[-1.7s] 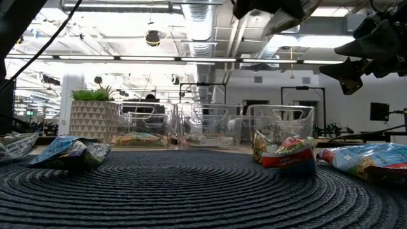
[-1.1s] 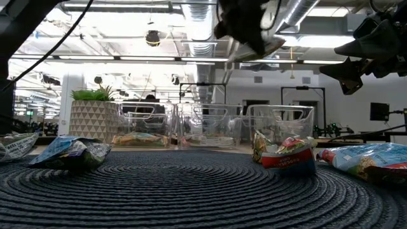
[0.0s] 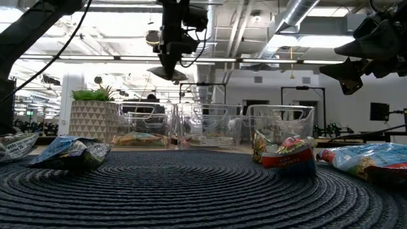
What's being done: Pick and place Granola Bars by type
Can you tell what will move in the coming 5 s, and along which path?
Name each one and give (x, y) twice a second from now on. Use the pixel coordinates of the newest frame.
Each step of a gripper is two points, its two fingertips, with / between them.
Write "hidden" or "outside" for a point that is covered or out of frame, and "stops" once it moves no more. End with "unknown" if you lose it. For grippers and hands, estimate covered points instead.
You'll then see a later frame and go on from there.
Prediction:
white-wrapped granola bar: (167, 74) (159, 83) (152, 98) (150, 124) (151, 130) stops
robot's left gripper: (168, 78)/(169, 78) (162, 83)/(163, 83) (154, 106)/(154, 106) (149, 128)/(149, 128) (155, 134)/(154, 134) (156, 134)/(156, 134) (157, 123)/(157, 125) (165, 95)/(167, 95) (184, 63)/(184, 59) (187, 34)/(186, 25) (192, 32)/(193, 23)

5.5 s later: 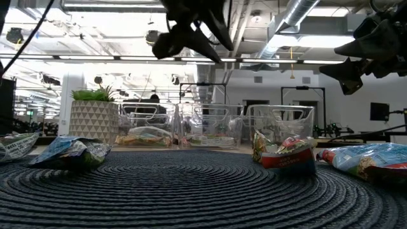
beige and white granola bar: (263, 148) (263, 148) (263, 148) (263, 148) (262, 148) (256, 147) (246, 146) (241, 145) (246, 142) (253, 134) (232, 105)
robot's left gripper: (223, 61)/(234, 51) (278, 68)/(291, 54) (256, 92)/(271, 81) (234, 131)/(265, 118) (246, 155)/(281, 143) (236, 156)/(269, 148) (231, 157)/(256, 152) (239, 155)/(246, 154) (242, 155)/(244, 154) (256, 133)/(258, 133) (254, 97)/(255, 96)

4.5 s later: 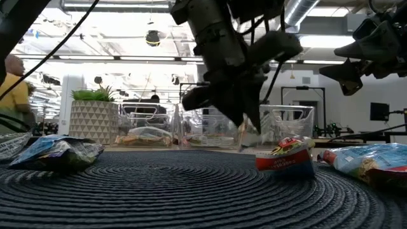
beige and white granola bar: (253, 134) (232, 105) (211, 76) (193, 55) (191, 63) (182, 73) (176, 79) (167, 91) (157, 105) (148, 119) (146, 127)
robot's left gripper: (256, 133)/(258, 133) (254, 97)/(255, 96) (212, 64)/(213, 64) (200, 59)/(201, 58) (196, 66)/(196, 66) (187, 75)/(188, 75) (179, 81)/(180, 81) (155, 84)/(155, 84) (144, 104)/(144, 104) (147, 122)/(147, 122) (152, 126)/(151, 127)

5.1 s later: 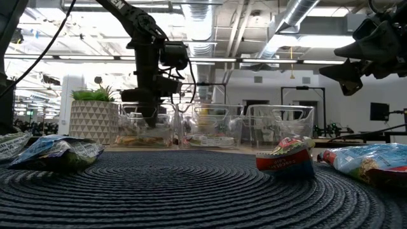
robot's left gripper: (152, 126)/(151, 127) (153, 119)/(150, 121) (163, 91)/(163, 93) (189, 62)/(192, 58) (203, 36)/(209, 26) (237, 34)/(247, 20) (252, 45)/(266, 32) (283, 61)/(306, 44) (270, 120)/(320, 94) (275, 155)/(327, 138) (274, 169)/(318, 159)

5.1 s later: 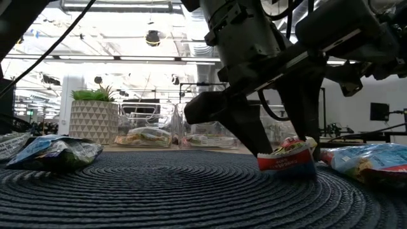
red and blue chocolate chip granola bar: (289, 159) (286, 156) (295, 122) (304, 87) (286, 74) (260, 79) (236, 83) (214, 87) (209, 89) (206, 93) (206, 125)
robot's left gripper: (274, 169)/(313, 160) (286, 168)/(298, 165) (316, 152)/(323, 149) (329, 97)/(336, 93) (287, 81)/(292, 79) (261, 84)/(264, 83) (237, 87)/(239, 87) (212, 88)/(213, 88) (207, 89)/(208, 90) (207, 90)/(208, 91) (207, 108)/(207, 108)

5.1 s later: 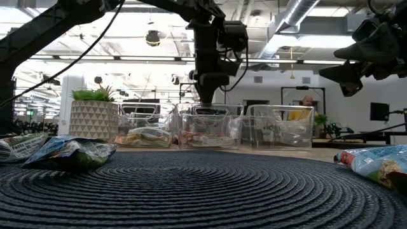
robot's left gripper: (206, 109)/(207, 109) (208, 108)/(209, 109) (217, 92)/(218, 92) (238, 64)/(239, 63) (249, 29)/(252, 26) (203, 27)/(205, 24) (215, 39)/(217, 36) (175, 77)/(176, 75) (73, 83)/(71, 80) outside outside

